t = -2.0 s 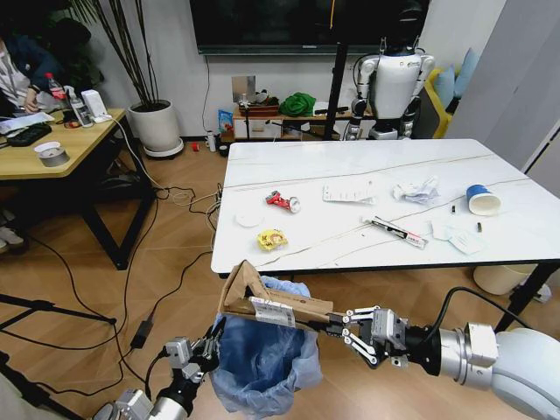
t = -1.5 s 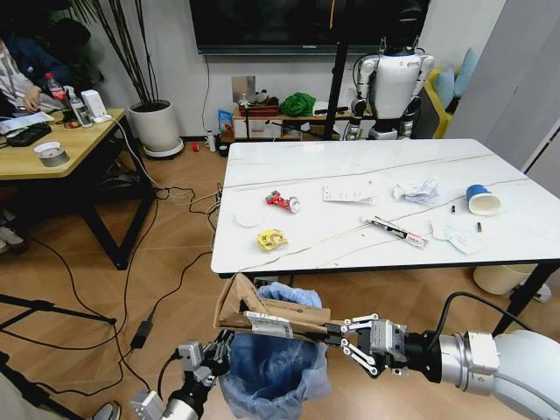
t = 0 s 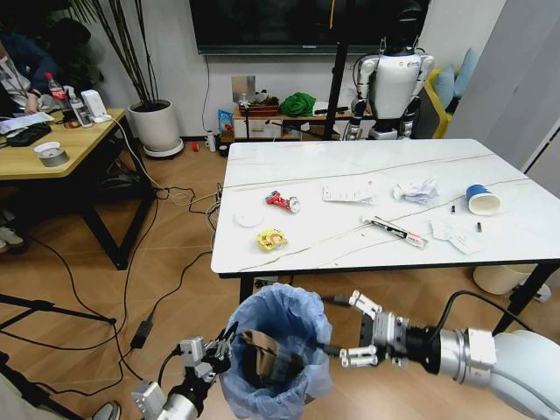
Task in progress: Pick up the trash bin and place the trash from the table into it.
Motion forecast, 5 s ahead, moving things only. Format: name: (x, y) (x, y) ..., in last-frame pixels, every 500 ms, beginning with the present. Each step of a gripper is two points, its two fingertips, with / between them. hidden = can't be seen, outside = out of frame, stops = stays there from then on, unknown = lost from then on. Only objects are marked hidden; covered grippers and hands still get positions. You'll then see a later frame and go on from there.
trash bin with blue liner: (276, 354) (255, 354) (239, 355) (231, 353) (230, 353) (230, 353) (231, 351) (238, 350) (246, 350) (253, 349) (253, 348)
crushed cardboard box: (270, 358) (248, 357) (232, 360) (224, 357) (223, 355) (224, 355) (224, 354) (231, 352) (239, 351) (246, 349) (246, 349)
yellow snack wrapper: (272, 239) (272, 239) (272, 239) (272, 239) (272, 239) (270, 238) (272, 237) (266, 248) (260, 259) (255, 270) (259, 293)
robot's left gripper: (235, 326)/(235, 326) (215, 328)/(215, 328) (201, 332)/(201, 332) (185, 330)/(185, 330) (186, 329)/(186, 329) (187, 329)/(187, 329) (187, 327)/(187, 327) (190, 324)/(190, 324) (204, 323)/(204, 323) (209, 324)/(209, 324) (209, 323)/(209, 323)
robot's right gripper: (323, 298)/(315, 336) (370, 227)/(344, 249) (333, 220)/(307, 233) (293, 224)/(270, 240) (280, 231)/(258, 247) (273, 229)/(252, 245) (273, 236)/(263, 244) (274, 239)/(274, 239) (272, 218)/(272, 218) (252, 277)/(252, 278) (256, 310)/(256, 310)

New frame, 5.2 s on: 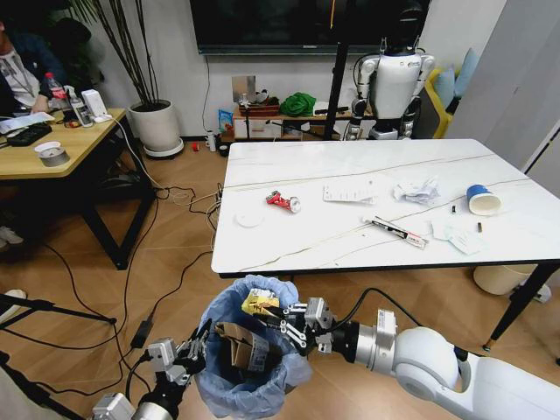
trash bin with blue liner: (253, 347) (253, 347) (248, 349) (243, 349) (242, 350) (242, 350) (241, 349) (241, 348) (241, 348) (244, 348) (248, 348)
crushed cardboard box: (246, 349) (245, 349) (240, 352) (235, 353) (233, 354) (232, 354) (233, 353) (234, 352) (234, 352) (237, 351) (242, 350)
yellow snack wrapper: (261, 303) (271, 345) (269, 377) (265, 379) (263, 380) (262, 381) (262, 380) (263, 378) (263, 378) (265, 377) (270, 377)
robot's left gripper: (209, 323)/(209, 323) (209, 323)/(209, 323) (204, 327)/(204, 327) (197, 325)/(198, 325) (195, 327)/(195, 327) (195, 327)/(195, 327) (195, 326)/(195, 326) (196, 325)/(196, 325) (196, 325)/(196, 325) (196, 323)/(196, 323) (205, 324)/(205, 324)
robot's right gripper: (259, 313)/(258, 315) (266, 304)/(255, 327) (277, 243)/(254, 272) (271, 202)/(246, 216) (233, 194)/(209, 210) (230, 201)/(208, 217) (252, 208)/(232, 223) (247, 218)/(228, 232) (248, 219)/(237, 227) (241, 224)/(240, 225) (241, 212)/(241, 212)

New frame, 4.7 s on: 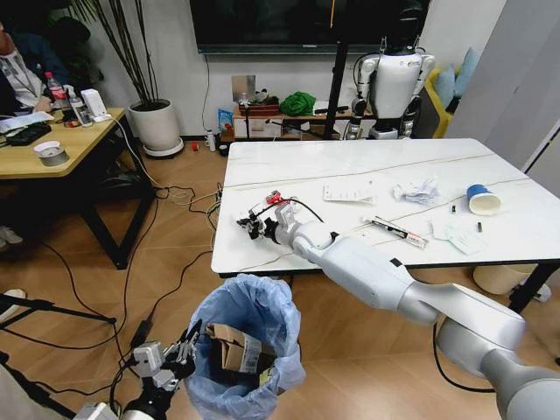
trash bin with blue liner: (245, 348) (250, 347) (254, 348) (253, 347) (253, 345) (254, 344) (255, 344) (257, 345) (256, 348) stops
crushed cardboard box: (238, 351) (244, 350) (248, 351) (247, 349) (247, 346) (247, 344) (247, 347) (248, 349) (248, 352) stops
yellow snack wrapper: (266, 377) (272, 376) (276, 376) (276, 373) (276, 370) (277, 367) (277, 368) (278, 370) (278, 376) stops
white plastic cup lid: (246, 215) (250, 207) (246, 192) (253, 229) (260, 265) (265, 290) (271, 315) (279, 341) (285, 360) stops
robot's left gripper: (198, 324)/(199, 324) (206, 323)/(206, 323) (210, 324)/(210, 324) (208, 320)/(208, 320) (206, 319)/(206, 319) (207, 318)/(207, 318) (208, 318)/(208, 318) (210, 319)/(210, 319) (210, 325)/(210, 325) stops
robot's right gripper: (240, 223)/(240, 223) (245, 212)/(245, 212) (242, 202)/(242, 202) (224, 257)/(224, 257) (249, 290)/(249, 291) (257, 308)/(257, 308) (265, 308)/(262, 315) (276, 301)/(264, 328) (290, 264)/(274, 296) (325, 191)/(301, 206) (311, 199)/(290, 208)

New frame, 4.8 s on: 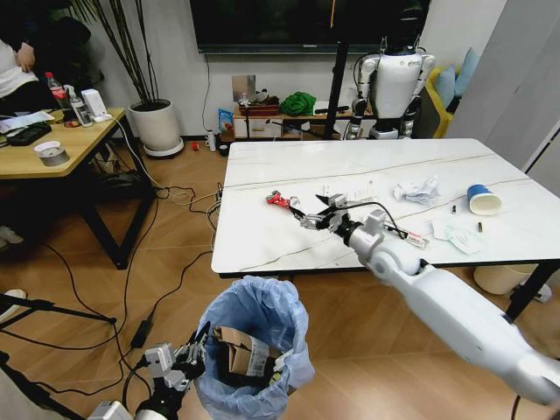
trash bin with blue liner: (254, 349) (251, 347) (248, 345) (248, 344) (250, 345) (260, 347) (276, 348) (293, 350) stops
crushed cardboard box: (246, 354) (244, 351) (242, 348) (242, 348) (243, 349) (253, 351) (269, 352) (286, 353) (288, 350) stops
white plastic cup lid: (283, 361) (281, 359) (278, 357) (278, 356) (279, 358) (287, 361) (301, 366) (316, 371) hidden hidden hidden
crushed red soda can: (283, 202) (283, 202) (283, 202) (282, 202) (285, 199) (297, 199) (313, 213) (328, 227) (311, 270) (296, 305) (301, 329)
robot's left gripper: (208, 326)/(208, 326) (204, 323)/(204, 323) (202, 320)/(203, 320) (202, 321)/(203, 320) (203, 320)/(203, 320) (214, 321)/(214, 321) (230, 317)/(230, 317) (256, 317)/(256, 317) stops
robot's right gripper: (314, 198)/(293, 209) (295, 190)/(275, 199) (299, 196)/(281, 205) (297, 200)/(284, 206) (293, 205)/(284, 210) (314, 184)/(304, 190) (317, 179)/(307, 186) (348, 222)/(338, 233) (333, 255)/(324, 272) (314, 307)/(307, 328) (317, 301)/(308, 328)

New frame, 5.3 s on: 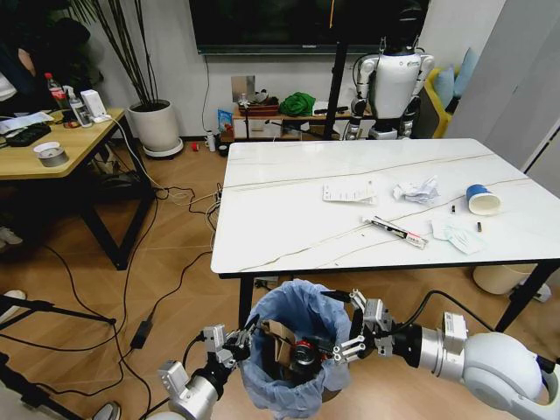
trash bin with blue liner: (295, 349) (283, 349) (278, 347) (274, 345) stops
crushed cardboard box: (286, 348) (272, 349) (267, 347) (263, 345) stops
crushed red soda can: (309, 354) (296, 354) (292, 351) (288, 347) stops
long black and white wrapper: (396, 231) (396, 231) (396, 231) (396, 231) (387, 231) (374, 230) (363, 230) stops
robot's left gripper: (257, 318)/(257, 318) (241, 319)/(241, 319) (230, 315)/(230, 315) stops
robot's right gripper: (322, 297)/(308, 336) (351, 211)/(328, 234) (408, 203)/(380, 214) (415, 228)/(389, 234) (419, 236)/(392, 240) (419, 238)/(393, 242) (405, 226)/(380, 236) (414, 232)/(392, 243) (398, 234)/(377, 243) (392, 233)/(372, 243) (384, 233)/(372, 239)

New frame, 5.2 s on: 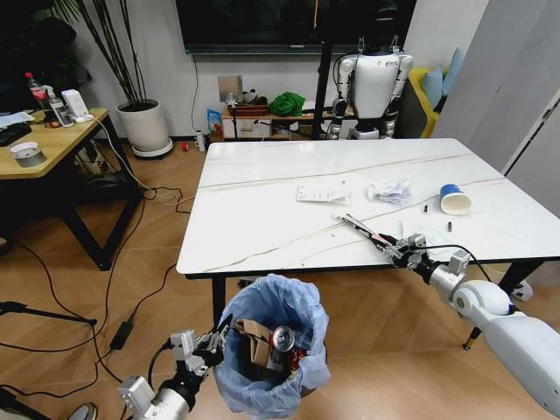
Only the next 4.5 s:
yellow snack wrapper: (293, 376) (295, 376) (297, 375) (299, 374) stops
long black and white wrapper: (365, 231) (368, 226) (371, 221) (361, 221) (305, 244) (283, 282) (279, 292) (278, 300) (280, 304) (288, 305)
robot's right gripper: (381, 237)/(374, 240) (381, 247)/(381, 247) (391, 232)/(391, 232) (379, 224)/(379, 224) (330, 251)/(330, 251) (313, 286)/(313, 286) (311, 295)/(311, 295) (307, 303)/(307, 304) (312, 306)/(312, 306) (319, 306)/(319, 306)

